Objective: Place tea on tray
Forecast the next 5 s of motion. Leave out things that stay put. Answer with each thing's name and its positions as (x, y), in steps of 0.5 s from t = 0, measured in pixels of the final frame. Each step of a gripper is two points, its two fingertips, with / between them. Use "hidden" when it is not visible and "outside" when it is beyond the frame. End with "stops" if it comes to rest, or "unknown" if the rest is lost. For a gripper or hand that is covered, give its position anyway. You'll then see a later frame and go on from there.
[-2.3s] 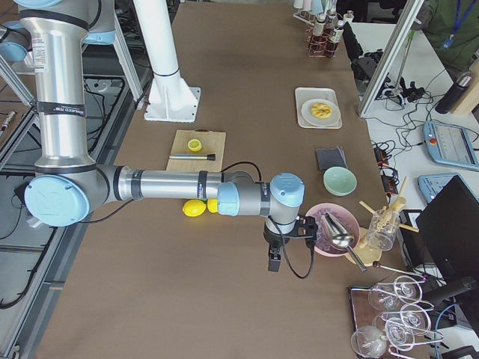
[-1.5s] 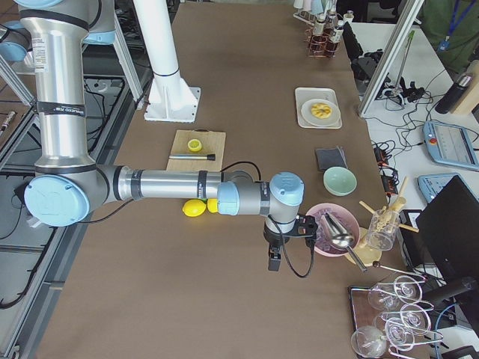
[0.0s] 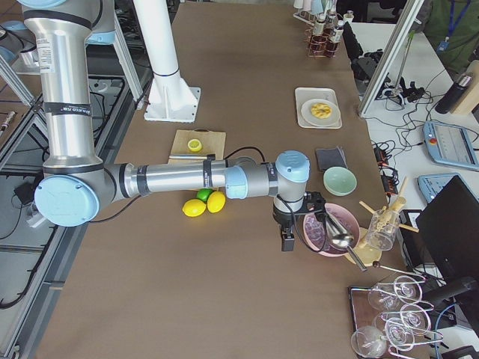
right gripper: (287, 251)/(287, 240) (294, 238)/(294, 228) (304, 226)/(302, 217) (313, 215)/(310, 205) (314, 212)/(311, 203) stops

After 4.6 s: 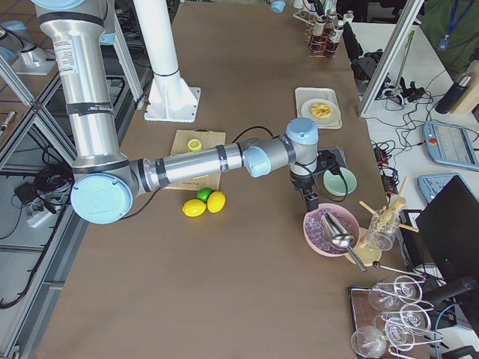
dark tea bottle with white cap: (317, 34) (317, 34) (319, 26) (320, 16) (321, 6) (304, 31) (287, 57) (271, 80) (267, 83) (262, 87) (260, 88)
right gripper: (313, 210)/(309, 201) (313, 210)/(309, 201) (313, 210)/(309, 201) (313, 210)/(309, 201) (313, 210)/(309, 201) (318, 187)/(315, 179) (324, 165)/(321, 157) (328, 144)/(326, 137) (328, 140)/(325, 134) (327, 137)/(324, 130) (323, 126)/(321, 119)
left gripper: (318, 18)/(326, 15) (320, 18)/(324, 16) (321, 10)/(325, 8) (322, 4)/(326, 2) outside outside outside (272, 64)/(278, 62) (266, 66)/(275, 63) (260, 68)/(272, 63) (262, 60)/(274, 55)

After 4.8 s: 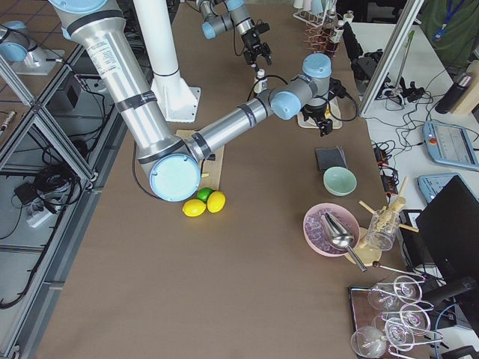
dark tea bottle with white cap: (260, 88) (260, 88) (260, 88) (260, 88) (260, 88) (260, 88) (260, 88) (261, 87) (278, 79) (295, 70) (308, 66)
right gripper: (326, 135)/(324, 128) (319, 115)/(317, 109) (306, 99)/(306, 93) (287, 86)/(287, 80) (268, 73)/(268, 68) (266, 73)/(266, 69) (265, 73)/(265, 69) (265, 72)/(265, 69) (281, 62)/(281, 59) (298, 53)/(298, 50) (312, 49)/(312, 46)
left gripper: (257, 70)/(270, 64) (268, 49)/(278, 45) (272, 32)/(280, 28) (268, 18)/(276, 14) (264, 4)/(272, 0) (264, 4)/(272, 0) (264, 4)/(272, 0) (264, 4)/(272, 0) outside outside outside

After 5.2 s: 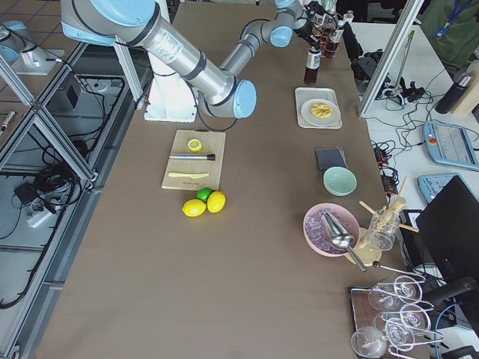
dark tea bottle with white cap: (312, 65) (313, 71) (314, 77) stops
right gripper: (317, 47)/(317, 44) (318, 53)/(318, 50) (320, 60)/(319, 57) (320, 62)/(319, 59) (320, 62)/(319, 58) (320, 62)/(319, 57) (323, 88)/(322, 82) (325, 115)/(324, 109) (327, 143)/(326, 137) (309, 187)/(309, 179) (291, 232)/(291, 222)

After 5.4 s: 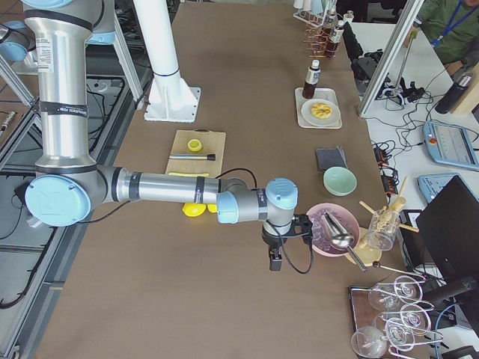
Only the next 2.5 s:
right gripper: (275, 270)/(275, 260) (270, 271)/(271, 261) (269, 278)/(270, 267) stops

